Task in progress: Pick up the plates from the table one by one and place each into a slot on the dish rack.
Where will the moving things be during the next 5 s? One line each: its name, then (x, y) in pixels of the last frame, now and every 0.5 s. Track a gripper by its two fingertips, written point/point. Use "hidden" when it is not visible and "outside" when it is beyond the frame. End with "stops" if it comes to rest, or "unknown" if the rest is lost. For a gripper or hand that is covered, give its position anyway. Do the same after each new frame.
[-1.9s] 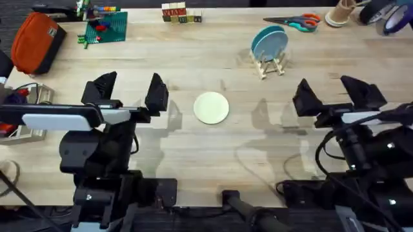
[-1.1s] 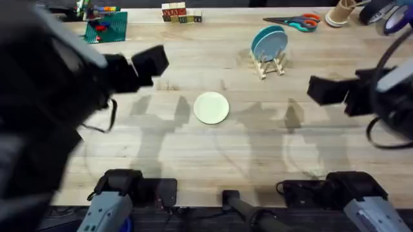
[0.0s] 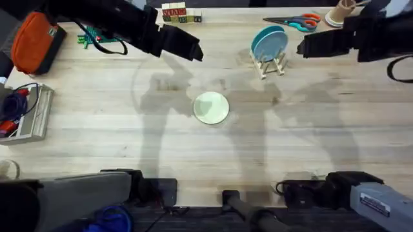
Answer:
robot's left gripper: (178, 46)/(200, 53) (184, 47)/(193, 50) (194, 45)/(194, 45) (194, 46)/(194, 46) (198, 52)/(198, 52) (213, 65)/(213, 65) (214, 67)/(214, 67) (216, 72)/(216, 72) (214, 86)/(214, 86) (213, 101)/(213, 101) (215, 108)/(215, 108)

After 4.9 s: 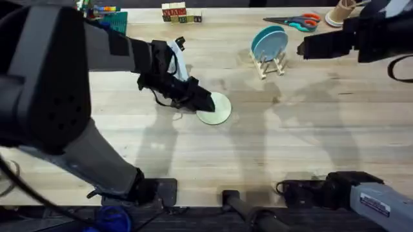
robot's left gripper: (213, 108)/(213, 108) (216, 107)/(216, 107) (216, 106)/(216, 106) (215, 107)/(215, 107) (209, 102)/(209, 102) (207, 88)/(207, 88) (205, 78)/(205, 78) (203, 80)/(203, 80) (196, 79)/(196, 79) (197, 79)/(197, 79) (198, 84)/(198, 84)

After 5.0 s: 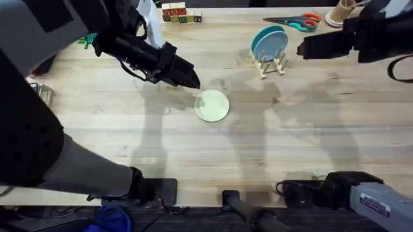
robot's left gripper: (198, 84)/(198, 84) (198, 84)/(198, 84) (198, 82)/(198, 82) (198, 86)/(198, 86) (199, 94)/(199, 94) (199, 104)/(199, 104) stops
robot's right gripper: (301, 50)/(334, 44) (301, 50)/(334, 44) (301, 50)/(334, 44) (301, 50)/(334, 44) (301, 50)/(334, 44) (301, 50)/(334, 44) (301, 50)/(334, 44) (301, 50)/(334, 44) (286, 62)/(313, 66) (272, 64)/(294, 72) (247, 76)/(266, 85)

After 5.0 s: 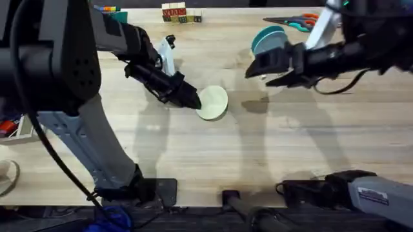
robot's left gripper: (200, 105)/(200, 105) (200, 105)/(200, 105) (200, 105)/(200, 105) (200, 105)/(200, 105) (200, 105)/(200, 105) (200, 105)/(200, 105) (200, 105)/(200, 105) (200, 105)/(200, 105) (198, 105)/(198, 105) (187, 80)/(187, 80) (162, 50)/(164, 49)
robot's right gripper: (249, 75)/(268, 83) (231, 90)/(250, 98) (225, 97)/(244, 105) (214, 100)/(233, 108) (205, 97)/(224, 105) (203, 99)/(220, 105) (210, 100)/(217, 102) (214, 101)/(214, 101) (214, 101)/(214, 101) (215, 100)/(215, 100) (217, 99)/(217, 99)

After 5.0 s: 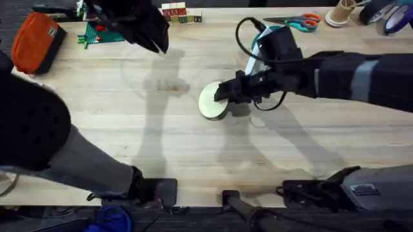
cream plate: (214, 100) (231, 70) (249, 41) (269, 17) (301, 14) (326, 11) (321, 13) (306, 25) (302, 26) (298, 27) (297, 27)
robot's left gripper: (159, 48)/(164, 47) (142, 40)/(174, 37) stops
robot's right gripper: (218, 99)/(218, 99) (226, 81)/(226, 81) (243, 55)/(244, 55) (274, 13)/(275, 12) (329, 3)/(330, 3) (334, 7)/(334, 7) (327, 11)/(327, 11) (311, 26)/(311, 26) (310, 30)/(310, 30) (304, 33)/(304, 33) (297, 9)/(297, 9)

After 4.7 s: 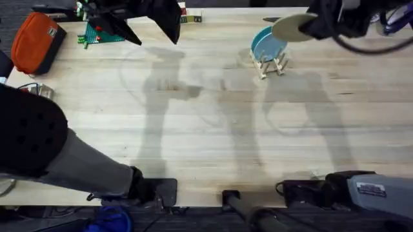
cream plate: (297, 28) (297, 26) (296, 25) (296, 24) (288, 34) (285, 41) (282, 46) (278, 49) (276, 52) (275, 55) (274, 58)
robot's right gripper: (301, 26)/(301, 26) (295, 3)/(295, 3) (298, 18)/(298, 17) (299, 22)/(299, 22) (291, 32)/(291, 32) (291, 38)/(291, 38) (286, 45)/(286, 45) (284, 45)/(284, 45) (281, 49)/(281, 49) (278, 53)/(278, 53) (279, 55)/(278, 52)

